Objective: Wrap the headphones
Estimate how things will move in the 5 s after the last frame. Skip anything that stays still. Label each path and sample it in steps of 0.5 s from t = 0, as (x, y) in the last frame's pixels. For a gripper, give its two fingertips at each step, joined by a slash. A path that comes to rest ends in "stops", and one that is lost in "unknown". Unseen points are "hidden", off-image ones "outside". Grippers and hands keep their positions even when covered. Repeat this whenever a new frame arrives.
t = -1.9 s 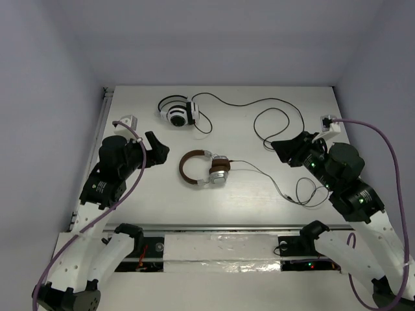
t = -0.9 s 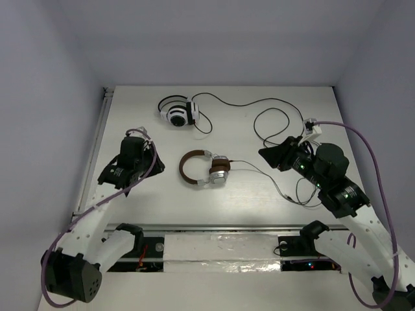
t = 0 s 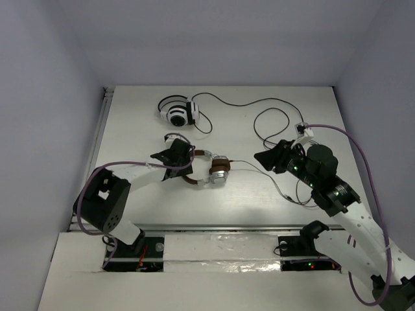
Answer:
brown and silver wired headphones: (206, 168) (206, 165) (200, 145) (195, 130) (194, 121) (194, 113) (199, 120) (205, 131) (204, 122) (204, 127) (216, 143)
robot's left gripper: (173, 172)/(187, 170) (182, 165)/(184, 165) (179, 140)/(181, 139) (163, 126)/(166, 126) (161, 115)/(164, 115) (164, 106)/(166, 106) (170, 103)/(173, 103) (181, 133)/(183, 132) (186, 129)/(187, 127) (182, 132)/(184, 131) (188, 147)/(190, 146)
robot's right gripper: (254, 154)/(260, 154) (254, 155)/(259, 155) (248, 156)/(259, 156) (251, 149)/(265, 150) (248, 153)/(261, 154) (245, 156)/(255, 157) (247, 160)/(247, 160) (233, 151)/(233, 151) (215, 173)/(215, 173) (210, 185)/(210, 185) (218, 182)/(218, 182)

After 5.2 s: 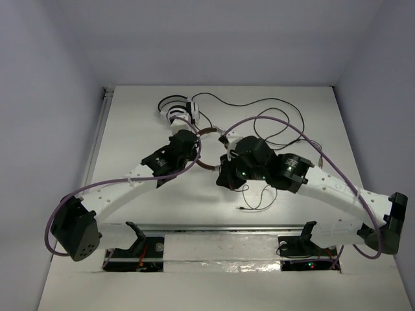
brown and silver wired headphones: (223, 150) (224, 160) (219, 161) (230, 150) (232, 155) (224, 167) (221, 166) (211, 132) (206, 101) (207, 98) (205, 93)
robot's left gripper: (193, 146)/(195, 146) (197, 152)/(200, 153) (192, 150)/(194, 151) (206, 138)/(208, 138) (207, 148)/(209, 148) (201, 159)/(203, 159) (197, 159)/(199, 160) (190, 129)/(192, 129) (177, 96)/(179, 96) (180, 93)/(182, 93) (179, 80)/(181, 80)
robot's right gripper: (216, 183)/(216, 183) (219, 167)/(219, 167) (225, 162)/(225, 162) (224, 185)/(224, 185) (209, 179)/(209, 179) (212, 161)/(216, 159) (224, 137)/(232, 137) (259, 148)/(259, 148) (233, 172)/(242, 170) (228, 179)/(234, 176) (231, 180)/(231, 180)

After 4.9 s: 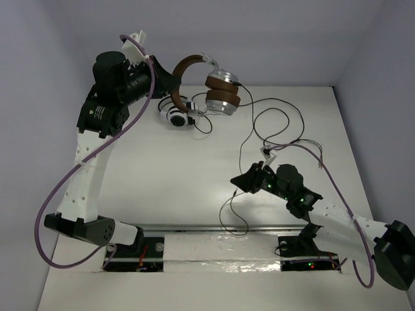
brown and silver wired headphones: (206, 86) (205, 121) (207, 121) (195, 111) (207, 119) (217, 142) (216, 161) (217, 172) (216, 168) (218, 162) (220, 149)
robot's left gripper: (178, 79)/(180, 79) (181, 120)/(183, 119) (185, 129)/(187, 128) (176, 121)/(177, 120) (178, 126)/(180, 124) (189, 140)/(191, 139) (195, 150)/(197, 151) (198, 155)/(200, 156) (197, 149)/(199, 150) (201, 144)/(202, 145) (200, 132)/(202, 133)
robot's right gripper: (230, 180)/(232, 179) (236, 160)/(236, 160) (222, 177)/(222, 177) (214, 198)/(214, 198) (215, 194)/(215, 194) (215, 185)/(215, 185) (223, 177)/(223, 177) (244, 166)/(244, 166) (253, 162)/(253, 162) (245, 159)/(246, 159) (229, 162)/(235, 161)

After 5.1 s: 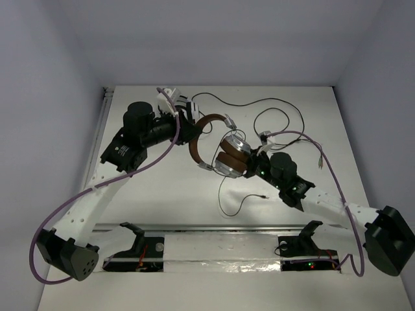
brown and silver wired headphones: (220, 146) (219, 132) (220, 121) (217, 112) (203, 115) (209, 141) (214, 148) (223, 145) (223, 156) (225, 176) (232, 182)
robot's left gripper: (200, 129)/(202, 130) (196, 118)/(198, 118) (195, 113)/(197, 113) (191, 109)/(193, 109) (173, 117)/(175, 116) (177, 145)/(179, 144) (185, 150)/(188, 150) (194, 143)/(196, 142) (194, 153)/(196, 153) (197, 171)/(199, 171) (204, 178)/(207, 178)
robot's right gripper: (227, 161)/(233, 159) (217, 163)/(223, 161) (215, 166)/(216, 165) (210, 172)/(210, 172) (209, 196)/(209, 196) (219, 191)/(219, 191) (222, 203)/(222, 203) (216, 208)/(216, 208) (210, 195)/(210, 195) (216, 178)/(216, 178) (236, 152)/(237, 153)

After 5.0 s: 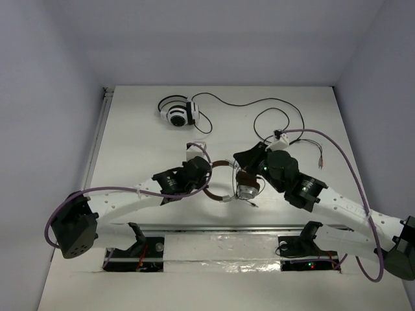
brown and silver wired headphones: (231, 181) (234, 193) (232, 196) (231, 172) (227, 149) (229, 146) (230, 143) (231, 143) (228, 123) (226, 121) (227, 139)
robot's left gripper: (204, 177)/(206, 177) (208, 186)/(211, 186) (206, 185)/(208, 186) (204, 161)/(206, 161) (197, 136)/(200, 136) (200, 131)/(202, 132) (201, 126)/(204, 127) (202, 126)/(204, 127) (197, 115)/(200, 115) (197, 114)/(199, 114) (198, 138)/(200, 137)
robot's right gripper: (235, 153)/(237, 154) (243, 134)/(247, 138) (248, 132)/(248, 132) (248, 137)/(253, 137) (258, 142)/(258, 142) (247, 155)/(251, 152) (242, 155)/(247, 152) (239, 158)/(239, 157) (229, 170)/(229, 170) (229, 178)/(229, 178) (226, 174)/(226, 174)

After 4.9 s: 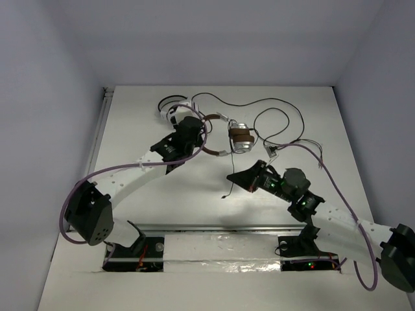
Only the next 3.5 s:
brown and silver wired headphones: (226, 135) (235, 162) (238, 167) (238, 185) (234, 186) (230, 170) (223, 169) (223, 170)
robot's left gripper: (197, 133)/(199, 133) (208, 163)/(211, 162) (210, 168)/(212, 168) (211, 179)/(213, 179) (206, 180)/(209, 181) (202, 166)/(204, 166) (196, 161)/(205, 160) (179, 143)/(203, 138)
robot's right gripper: (226, 177)/(226, 177) (226, 157)/(226, 157) (232, 142)/(233, 144) (238, 134)/(240, 136) (256, 136)/(256, 136) (271, 148)/(271, 148) (280, 153)/(281, 153) (296, 145)/(310, 154)

